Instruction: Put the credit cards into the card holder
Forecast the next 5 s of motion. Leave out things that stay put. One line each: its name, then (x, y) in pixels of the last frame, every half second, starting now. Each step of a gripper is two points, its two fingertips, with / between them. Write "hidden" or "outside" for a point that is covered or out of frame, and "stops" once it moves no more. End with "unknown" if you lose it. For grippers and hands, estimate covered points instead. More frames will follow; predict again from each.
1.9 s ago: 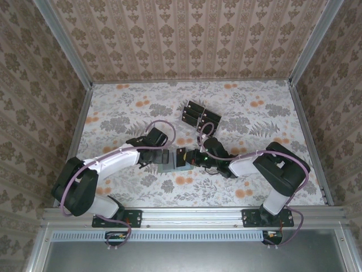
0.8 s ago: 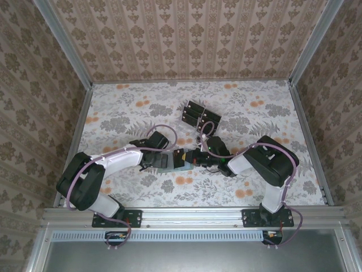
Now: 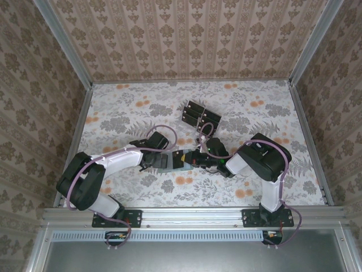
black credit card: (178, 159) (178, 159) (177, 159) (175, 160) (172, 161) (173, 161) (173, 161) (173, 161) (170, 160) stops
robot's left gripper: (141, 160)/(161, 162) (141, 160)/(161, 162) (141, 160)/(161, 162) (142, 160)/(161, 162) (141, 160)/(161, 162) (137, 153)/(157, 152) (133, 161)/(153, 160) (133, 165)/(153, 164) (136, 165)/(155, 164) (135, 165)/(155, 164) (132, 161)/(152, 160)
robot's right gripper: (182, 159)/(182, 159) (181, 159)/(181, 159) (181, 159)/(181, 159) (178, 159)/(178, 159) (175, 160)/(177, 160) (173, 153)/(181, 154) (180, 158)/(181, 158) (179, 161)/(180, 161) (176, 162)/(177, 162) (173, 162)/(174, 162) (169, 161)/(170, 161)

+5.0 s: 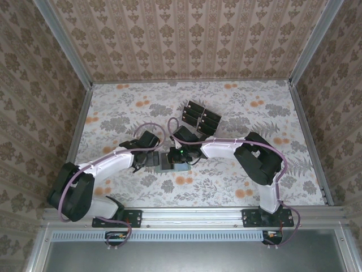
teal card holder: (173, 162) (173, 162) (173, 162) (173, 162) (173, 162) (173, 162) (172, 161) (172, 161) (179, 161) (182, 161) (182, 161)
black credit card: (167, 161) (167, 161) (167, 161) (167, 161) (167, 161) (167, 161) (166, 160) (166, 160) (173, 160) stops
robot's right gripper: (169, 161)/(170, 161) (174, 160)/(175, 160) (172, 159)/(173, 159) (169, 159)/(170, 159) (172, 156)/(173, 156) (174, 160)/(175, 160) (172, 160)/(173, 160) (170, 159)/(171, 159) (179, 160)/(183, 160) (181, 159)/(185, 159) (184, 161)/(185, 161)

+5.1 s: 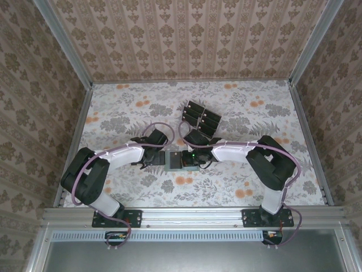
robot's left gripper: (139, 160)/(158, 160) (140, 160)/(160, 160) (141, 160)/(160, 160) (139, 160)/(159, 160) (137, 152)/(157, 150) (139, 153)/(159, 150) (145, 155)/(165, 154) (149, 158)/(169, 158) (153, 162)/(172, 163) (158, 162)/(177, 165) (160, 161)/(179, 164)
robot's right gripper: (184, 163)/(184, 163) (181, 163)/(182, 163) (179, 164)/(179, 164) (182, 160)/(182, 160) (186, 155)/(192, 154) (185, 157)/(191, 156) (183, 158)/(192, 157) (177, 156)/(186, 157) stops

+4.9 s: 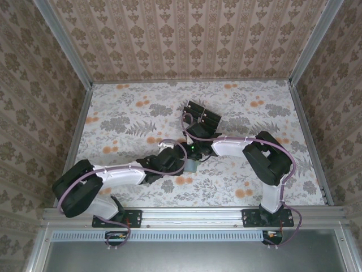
robot's left gripper: (161, 160)/(180, 164) (159, 161)/(178, 165) (159, 162)/(178, 165) (159, 162)/(178, 164) (147, 154)/(168, 154) (137, 156)/(157, 155) (138, 156)/(159, 154) (141, 156)/(161, 154) (142, 156)/(162, 154) (143, 153)/(163, 152) (140, 153)/(160, 150)
robot's right gripper: (175, 155)/(184, 156) (176, 154)/(186, 156) (180, 154)/(190, 156) (179, 156)/(189, 158) (168, 148)/(177, 150) (160, 154)/(170, 155) (175, 149)/(186, 149) (192, 158)/(204, 156) (201, 155)/(212, 153) (197, 137)/(209, 134) (202, 131)/(211, 127)

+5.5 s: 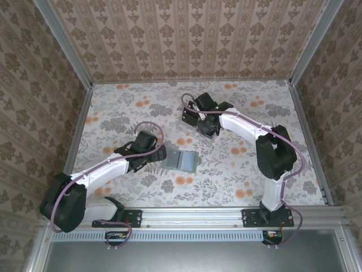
black credit card: (206, 129) (206, 129) (206, 129) (205, 129) (205, 128) (203, 124) (191, 136) (187, 150) (186, 156) (188, 157) (193, 156)
robot's left gripper: (142, 154)/(161, 151) (141, 156)/(160, 153) (141, 156)/(160, 153) (141, 156)/(160, 153) (141, 156)/(160, 153) (141, 156)/(160, 153) (139, 154)/(158, 151) (139, 154)/(158, 150) (140, 154)/(159, 151) (140, 155)/(159, 151) (150, 155)/(169, 154)
robot's right gripper: (204, 128)/(212, 123) (205, 128)/(211, 124) (206, 128)/(209, 126) (207, 129)/(208, 127) (204, 129)/(204, 129) (203, 123)/(204, 123) (193, 130)/(193, 129) (189, 152)/(189, 152) (188, 156)/(189, 156) (195, 157)/(195, 157) (198, 154)/(198, 154)

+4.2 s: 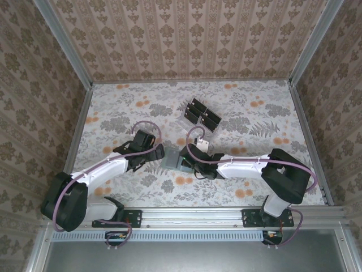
teal card holder: (179, 160) (183, 159) (187, 158) stops
black credit card: (172, 158) (176, 158) stops
black credit card: (186, 158) (190, 156) (195, 155) (193, 154) (191, 152) (190, 152) (190, 153) stops
robot's left gripper: (140, 154)/(159, 151) (142, 155)/(161, 151) (156, 152)/(175, 153) (156, 158)/(175, 160) (152, 158)/(171, 161) (152, 158)/(171, 160) (153, 153)/(172, 155) (154, 155)/(173, 157) stops
robot's right gripper: (188, 157)/(189, 157) (199, 153)/(199, 153) (197, 154)/(197, 154) (200, 156)/(200, 156) (200, 151)/(200, 151) (193, 151)/(194, 151) (195, 153)/(195, 153) stops

